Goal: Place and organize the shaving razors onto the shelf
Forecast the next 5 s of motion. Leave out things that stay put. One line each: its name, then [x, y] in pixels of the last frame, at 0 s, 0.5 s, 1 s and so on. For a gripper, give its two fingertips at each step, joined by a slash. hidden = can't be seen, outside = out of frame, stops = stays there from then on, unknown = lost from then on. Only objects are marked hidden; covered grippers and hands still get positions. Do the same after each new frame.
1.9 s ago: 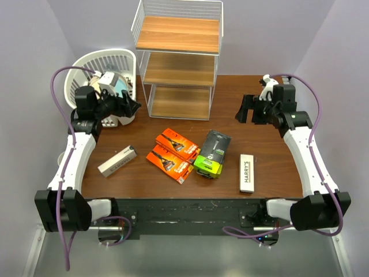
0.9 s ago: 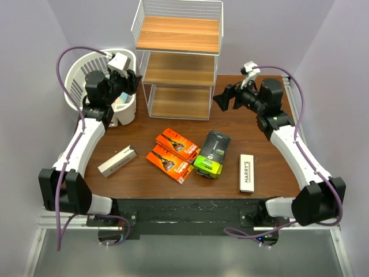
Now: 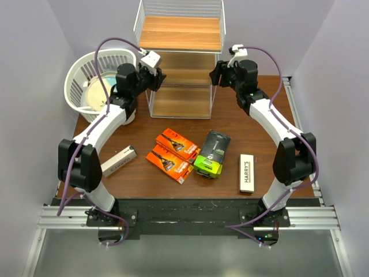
white wire shelf with wooden tiers: [180, 61] [187, 58] stops
black and green razor box: [212, 152] [212, 152] [212, 152] [212, 152] [212, 152] [211, 152] [203, 151] [193, 141] [185, 133] [181, 134] [181, 134]
orange razor pack: [178, 145] [178, 145] [178, 145] [178, 145] [178, 145] [178, 145] [178, 145] [177, 143] [175, 136] stops
robot's left gripper: [161, 72]/[166, 75] [170, 66]/[174, 69] [169, 67]/[181, 75] [154, 103]/[170, 114] [190, 145]/[198, 153] [200, 146]/[208, 151] [195, 145]/[201, 147] [181, 125]/[186, 125] [176, 116]/[184, 116] [161, 121]/[171, 122] [159, 155]/[166, 153]
robot's right gripper: [211, 73]/[223, 72] [219, 67]/[230, 66] [224, 70]/[242, 69] [232, 116]/[251, 116] [219, 148]/[233, 151] [216, 146]/[223, 149] [210, 144]/[216, 147] [195, 131]/[201, 133] [186, 126]/[194, 128] [191, 125]/[203, 123] [190, 139]/[201, 137]

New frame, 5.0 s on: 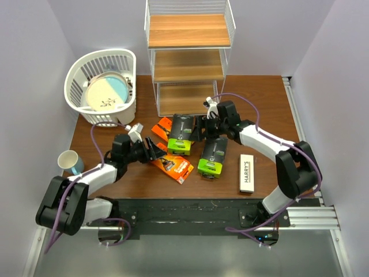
black and green razor box: [181, 134] [182, 134] [184, 131] [180, 126] [176, 121] [173, 115] [170, 113] [170, 113] [169, 111] [169, 103] [172, 98]
orange razor pack: [174, 134] [174, 134] [174, 134] [173, 135] [171, 132] [169, 127] stops
robot's left gripper: [159, 155]/[166, 153] [172, 153]/[176, 152] [180, 150]/[180, 150] [178, 143]/[178, 143] [172, 142]/[172, 142] [175, 135]/[175, 135] [172, 134]/[175, 132] [163, 134]/[163, 134] [139, 127]/[139, 127] [137, 128]/[137, 128] [136, 127]/[136, 127]
robot's right gripper: [189, 139]/[200, 137] [187, 138]/[198, 138] [186, 139]/[197, 139] [180, 131]/[191, 132] [173, 128]/[184, 127] [171, 123]/[183, 120] [170, 122]/[183, 117] [181, 128]/[181, 128] [176, 129]/[176, 129] [173, 119]/[173, 119] [181, 113]/[181, 113]

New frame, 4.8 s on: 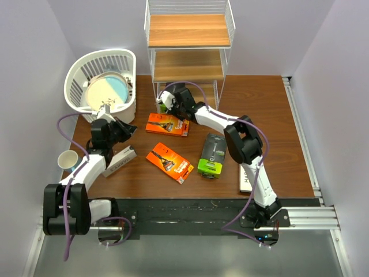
robot's left gripper: [136, 127]/[136, 127] [137, 127]/[137, 127] [139, 127]/[139, 127] [139, 128]/[139, 128] [139, 130]/[139, 130] [139, 130]/[139, 130] [138, 126]/[142, 124] [146, 123]/[151, 122] [135, 117]/[140, 115] [127, 119]/[131, 117] [126, 121]/[131, 118]
robot's right gripper: [178, 113]/[178, 113] [192, 120]/[192, 120] [193, 106]/[193, 106] [190, 92]/[190, 92] [181, 93]/[181, 93] [179, 89]/[179, 89] [182, 99]/[183, 90] [180, 109]/[183, 99] [168, 119]/[169, 111] [163, 118]/[163, 111] [163, 110]/[163, 109]

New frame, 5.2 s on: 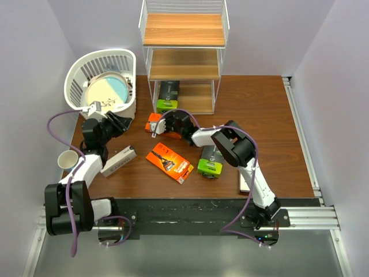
black and green razor box: [213, 155] [213, 155] [213, 155] [213, 155] [213, 155] [213, 155] [215, 153] [215, 149] [212, 145] [206, 140] [199, 137]
robot's left gripper: [126, 121]/[131, 119] [126, 123]/[131, 121] [127, 124]/[131, 121] [127, 125]/[132, 122] [132, 124]/[137, 121] [177, 154]/[181, 157] [199, 171]/[203, 174] [207, 172]/[208, 172] [202, 159]/[202, 159] [197, 153]/[197, 153] [197, 156]/[197, 156]
robot's right gripper: [166, 112]/[166, 112] [164, 114]/[164, 114] [163, 117]/[163, 117] [161, 111]/[160, 110] [170, 118]/[169, 107] [211, 114]/[223, 105] [222, 150]/[235, 152] [217, 157]/[228, 162] [213, 149]/[225, 159] [199, 138]/[209, 152] [198, 137]/[205, 144]

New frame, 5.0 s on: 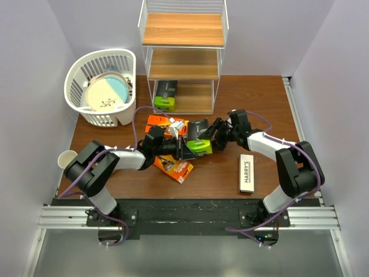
black and green razor box: [199, 137] [195, 125] [197, 117] [198, 114] [200, 113] [203, 110] [206, 107] [204, 100] [201, 96] [200, 98] [201, 100]
orange razor pack: [167, 127] [158, 127] stops
robot's left gripper: [197, 157]/[197, 157] [198, 142]/[198, 142] [194, 134]/[194, 134] [184, 131]/[184, 131] [188, 129]/[188, 129] [203, 132]/[203, 132] [202, 123]/[202, 123] [204, 118]/[204, 118] [200, 110]/[200, 110] [201, 114]/[201, 114] [201, 121]/[201, 121]
robot's right gripper: [199, 138]/[205, 145] [194, 123]/[199, 129] [197, 116]/[202, 122] [197, 116]/[205, 125] [208, 114]/[218, 124] [210, 123]/[221, 131] [213, 122]/[225, 130] [217, 121]/[228, 130] stops

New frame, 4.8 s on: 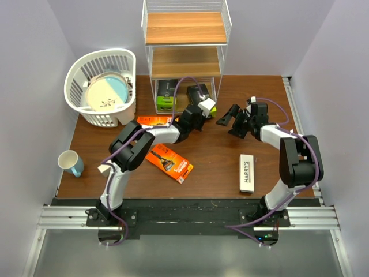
robot's left gripper: [203, 119]/[203, 119] [191, 116]/[191, 116] [192, 109]/[192, 109] [196, 107]/[196, 107] [199, 108]/[199, 108] [199, 109]/[202, 112] [182, 115]/[195, 125] [159, 160]/[168, 162] [163, 155]/[172, 156] [159, 151]/[168, 151] [157, 147]/[167, 148]
robot's right gripper: [217, 123]/[228, 131] [217, 123]/[228, 132] [217, 123]/[228, 132] [217, 123]/[228, 132] [216, 122]/[228, 131] [216, 117]/[228, 126] [217, 121]/[231, 125] [190, 154]/[201, 151] [184, 162]/[192, 161] [185, 166]/[190, 164] [185, 174]/[186, 174]

